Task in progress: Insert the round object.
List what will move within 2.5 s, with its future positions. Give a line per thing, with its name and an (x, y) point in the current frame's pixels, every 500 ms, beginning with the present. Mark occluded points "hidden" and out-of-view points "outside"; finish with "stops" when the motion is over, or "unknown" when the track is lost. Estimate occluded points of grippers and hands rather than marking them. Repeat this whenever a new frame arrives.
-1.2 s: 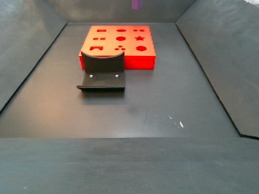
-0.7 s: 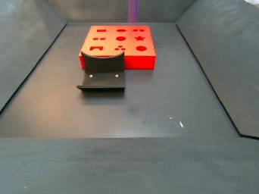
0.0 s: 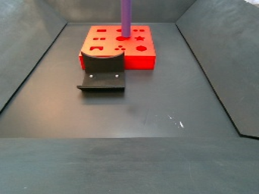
purple cylinder peg: (126, 17) (125, 19) (123, 20) (121, 20) (120, 22) (120, 24)

